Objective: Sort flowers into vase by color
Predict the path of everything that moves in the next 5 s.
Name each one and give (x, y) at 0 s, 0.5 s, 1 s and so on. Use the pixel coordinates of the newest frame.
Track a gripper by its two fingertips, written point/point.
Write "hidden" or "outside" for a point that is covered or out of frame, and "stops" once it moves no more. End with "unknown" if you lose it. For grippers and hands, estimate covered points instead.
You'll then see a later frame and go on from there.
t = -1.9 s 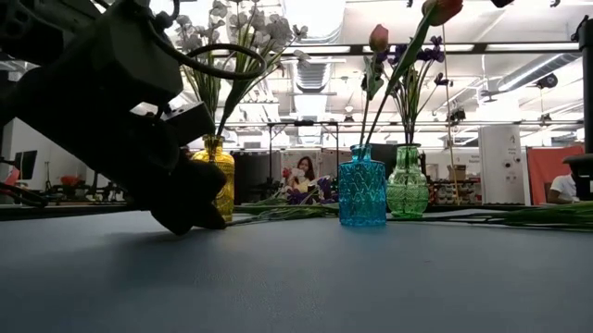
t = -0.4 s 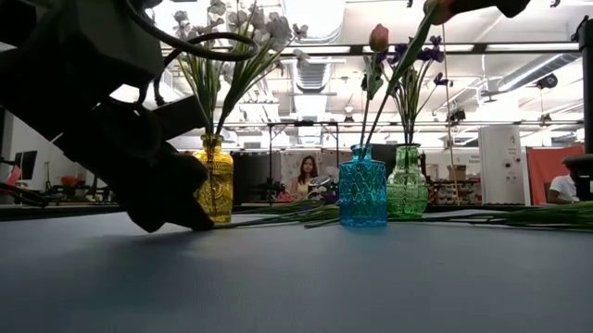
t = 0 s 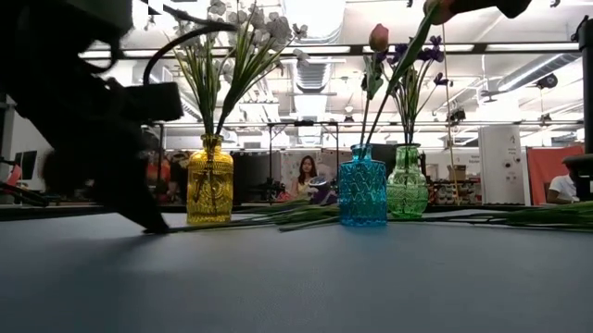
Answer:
purple flower bunch: (285, 212) (268, 213) (264, 214) (264, 214) (263, 213) (263, 199) (266, 169) (274, 115) (293, 75) (330, 48) (354, 22)
pink tulip: (324, 218) (311, 219) (308, 219) (308, 219) (308, 219) (305, 218) (297, 215) (277, 204) (274, 178) (316, 122) (283, 81)
white flower bunch: (292, 202) (292, 202) (292, 202) (292, 202) (292, 202) (292, 202) (292, 201) (293, 197) (295, 192) (308, 188) (320, 189)
robot's left gripper: (160, 232)/(160, 232) (108, 238)/(107, 238) (166, 182)/(161, 184) (219, 182)/(228, 190) (218, 224)/(224, 230) (219, 210)/(219, 211) (194, 130)/(194, 130) (193, 54)/(193, 54) outside outside outside
robot's right gripper: outside/(452, 9) outside/(453, 8) outside/(453, 8) outside/(453, 8) outside/(453, 10) outside/(453, 10) outside/(453, 10) outside outside outside/(471, 0) outside/(473, 3)

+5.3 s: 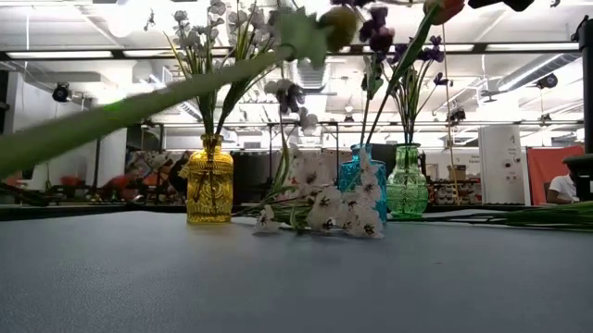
purple flower bunch: (361, 11) (361, 19) (361, 26) (361, 26) (352, 35) (351, 36) (350, 49) (394, 43) (422, 19) (491, 32) (552, 32)
pink tulip: (222, 79) (318, 176) (394, 254) (394, 254) (394, 254) (314, 240) (283, 234) stops
robot's right gripper: outside/(473, 3) outside/(473, 7) (482, 32)/(472, 64) (447, 120)/(432, 128) (432, 186)/(404, 179) (379, 209)/(378, 201) (401, 151)/(399, 151) (469, 92)/(453, 100) (535, 44)/(513, 66) (527, 85)/(509, 98) (537, 76)/(513, 91)

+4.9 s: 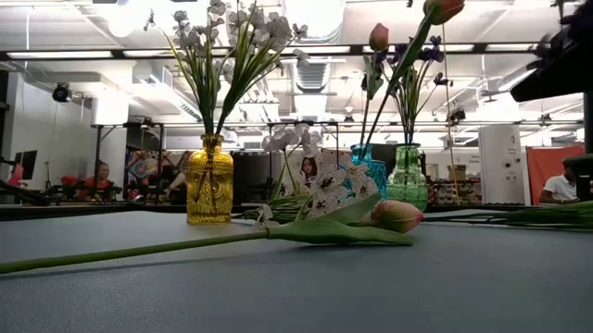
purple flower bunch: (561, 39) (519, 6) hidden hidden hidden hidden hidden (475, 14) (460, 13) (440, 12) (421, 11)
robot's right gripper: (540, 78)/(517, 94) (483, 38)/(478, 46) (475, 13)/(473, 31) outside outside outside outside outside outside (454, 1)/(455, 1) (433, 10)/(434, 11)

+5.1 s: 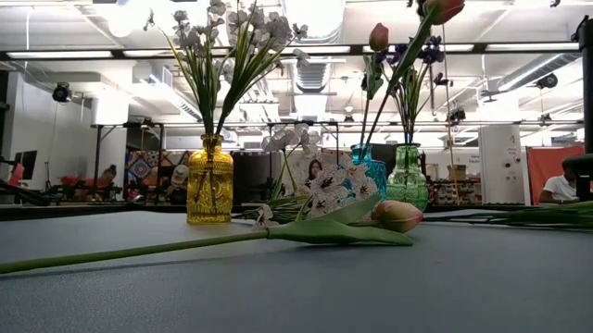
purple flower bunch: (417, 11) (414, 18) (412, 29) (409, 40) (409, 44) (410, 57) (413, 65) (417, 70) (420, 71) stops
robot's left gripper: outside outside outside outside outside outside outside outside outside outside (194, 99)/(182, 75)
robot's right gripper: (424, 12)/(424, 13) (402, 25)/(403, 26) (408, 46)/(409, 46) (403, 57)/(404, 57) (401, 59)/(406, 60) (405, 67)/(416, 70) (417, 80)/(431, 85) (436, 91)/(451, 98) (465, 101)/(483, 105) (486, 103)/(501, 110) (517, 107)/(530, 116)

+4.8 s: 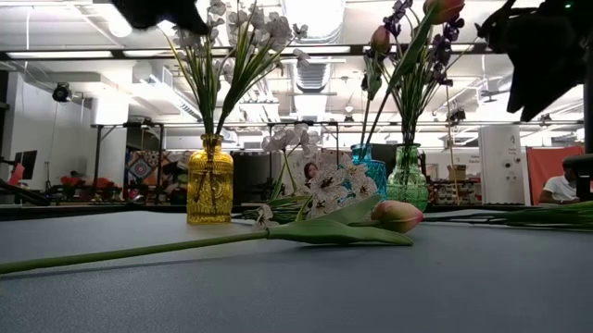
pink tulip: (283, 234) (283, 234) (284, 233) (316, 156) (357, 54) hidden hidden (303, 10) (316, 14) (371, 32) (390, 51)
robot's left gripper: (207, 27)/outside (192, 187)/(180, 191) (185, 251)/(176, 267) (169, 248)/(169, 248) (160, 10)/(160, 10) outside outside outside outside outside outside
robot's right gripper: (510, 108)/(523, 115) (528, 113)/(541, 123) (527, 116)/(538, 130) (530, 124)/(538, 137) (540, 106)/(538, 125) (550, 17)/(505, 56) outside outside outside outside outside

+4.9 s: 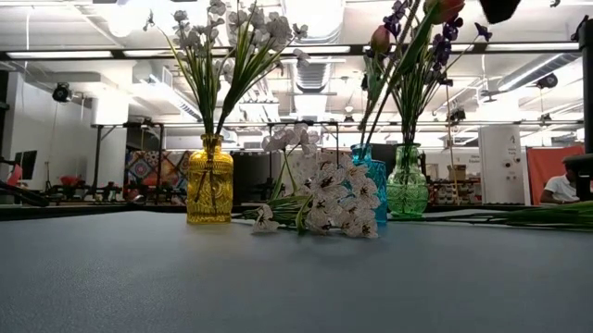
pink tulip: (397, 51) (364, 54) (366, 47) (367, 50) (362, 52) (363, 56) (365, 58) (369, 59) (375, 62) stops
robot's right gripper: outside outside outside (363, 6)/(363, 6) (358, 12)/(359, 12) (359, 22)/(360, 22) (361, 28)/(361, 29) (362, 35)/(365, 36) (358, 32)/(369, 38) (349, 2)/(366, 15) outside

